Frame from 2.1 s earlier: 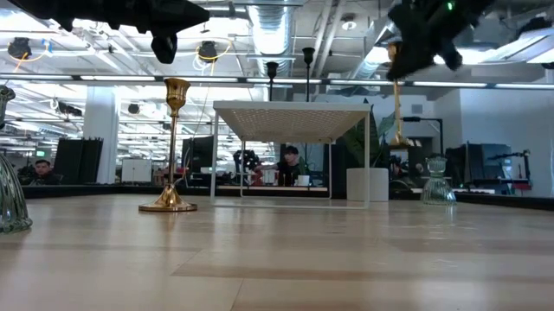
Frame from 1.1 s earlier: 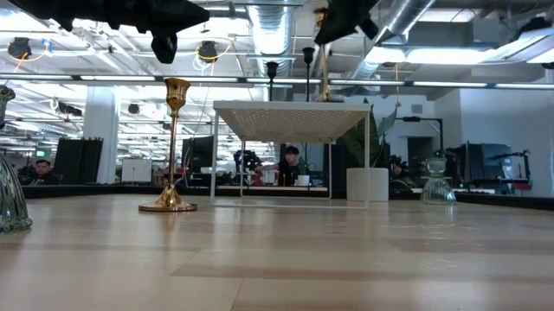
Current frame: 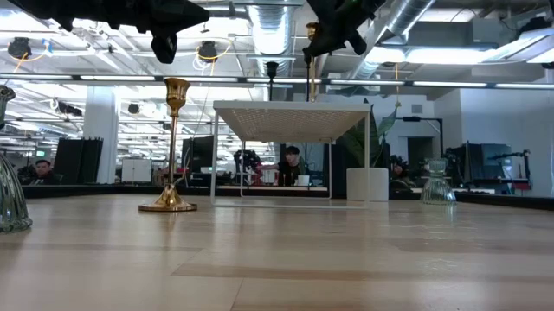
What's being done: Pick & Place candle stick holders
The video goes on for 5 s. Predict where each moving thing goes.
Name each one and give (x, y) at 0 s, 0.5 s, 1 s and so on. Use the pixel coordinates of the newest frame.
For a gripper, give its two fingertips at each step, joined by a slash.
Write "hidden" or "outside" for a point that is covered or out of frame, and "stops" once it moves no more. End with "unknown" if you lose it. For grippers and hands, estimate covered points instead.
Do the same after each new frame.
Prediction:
robot's left gripper: (209, 18)/(209, 17) (209, 18)/(209, 17) (209, 18)/(209, 17) (209, 18)/(209, 17) (209, 18)/(209, 17) (209, 18)/(209, 17) (209, 18)/(209, 17) (204, 13)/(204, 12) (167, 22)/(167, 22) (143, 81)/(143, 81) (145, 118)/(145, 118)
robot's right gripper: (307, 55)/(307, 55) (308, 57)/(308, 57) (308, 58)/(308, 59) (292, 74)/(293, 74) (300, 71)/(300, 71) (304, 78)/(308, 80) (316, 68)/(325, 76) (351, 24)/(354, 29) (359, 11)/(359, 12) outside outside

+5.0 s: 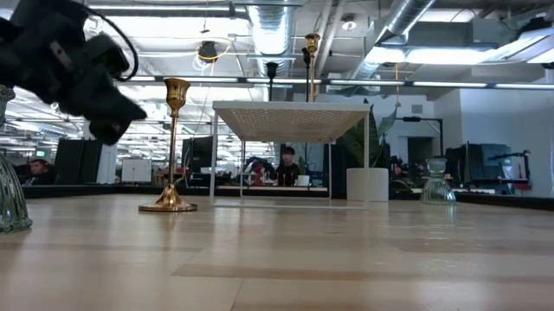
gold candlestick holder: (172, 145) (172, 145) (172, 145) (172, 145) (172, 145) (172, 145) (172, 145) (172, 145) (169, 147) (153, 122) (194, 68)
robot's left gripper: (145, 118)/(145, 118) (151, 131)/(151, 131) (162, 140)/(161, 140) (169, 144)/(168, 142) (173, 141)/(163, 122) (172, 136)/(159, 117) (192, 140)/(181, 123) (192, 147)/(188, 141) (189, 143)/(188, 142) (170, 124)/(170, 123) (209, 12)/(210, 11)

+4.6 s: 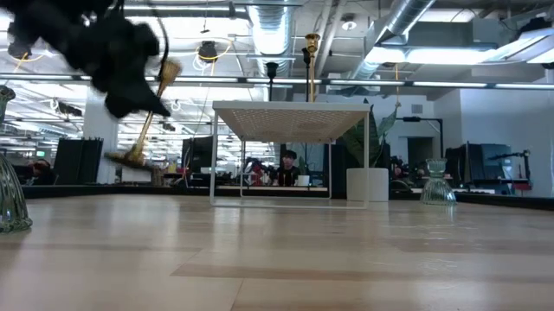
gold candlestick holder: (150, 116) (205, 56) (247, 34) (263, 62) (268, 77) (271, 86) stops
robot's left gripper: (168, 114)/(168, 113) (217, 4)/(217, 4) (262, 34)/(263, 34) (275, 65)/(275, 65) (276, 82)/(277, 82) (279, 86)/(279, 86) (278, 90)/(279, 89) (276, 91)/(281, 88) (271, 77)/(280, 71) (245, 47)/(251, 37) (234, 1)/outside
robot's right gripper: outside outside outside outside outside outside outside outside outside outside (441, 20)/(441, 20)

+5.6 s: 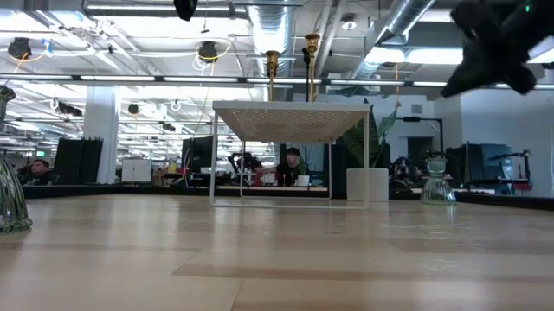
robot's right gripper: (442, 94)/(442, 94) (455, 124)/(455, 124) (460, 130)/(460, 130) (415, 133)/(415, 133) (414, 142)/(414, 142) (439, 165)/(439, 165) (433, 160)/(433, 160) (425, 138)/(425, 138) (437, 154)/(437, 154) (455, 174)/(455, 174) (456, 178)/(456, 178)

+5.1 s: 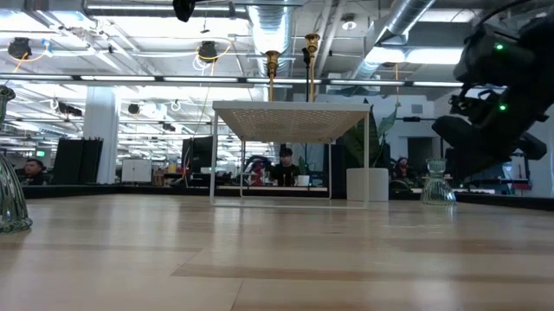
green ribbed glass candle holder: (438, 182) (438, 182) (438, 182) (438, 182) (438, 182) (433, 182) (424, 181) (412, 181) stops
robot's right gripper: (455, 179)/(455, 179) (445, 174)/(449, 174) (431, 171)/(457, 171) (423, 178)/(451, 179) (417, 178)/(447, 181) (424, 180)/(443, 182) (431, 182)/(436, 183) (426, 185)/(430, 185) (427, 193)/(435, 193) (416, 188)/(445, 188) (404, 176)/(432, 180)

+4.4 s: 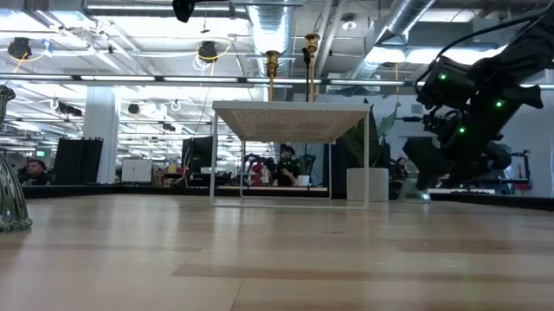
green ribbed glass candle holder: (414, 181) (414, 181) (414, 181) (411, 181) (410, 181) (408, 180) (408, 172) (408, 161) (399, 133) (382, 92) (354, 82)
robot's right gripper: (418, 189)/(444, 189) (408, 178)/(436, 181) (397, 171)/(423, 177) (389, 182)/(413, 188) (387, 181)/(407, 185) (391, 180)/(400, 182) (394, 178)/(403, 180) (393, 163)/(402, 166) (380, 127)/(388, 130) (364, 82)/(371, 86) (338, 74)/(345, 78)

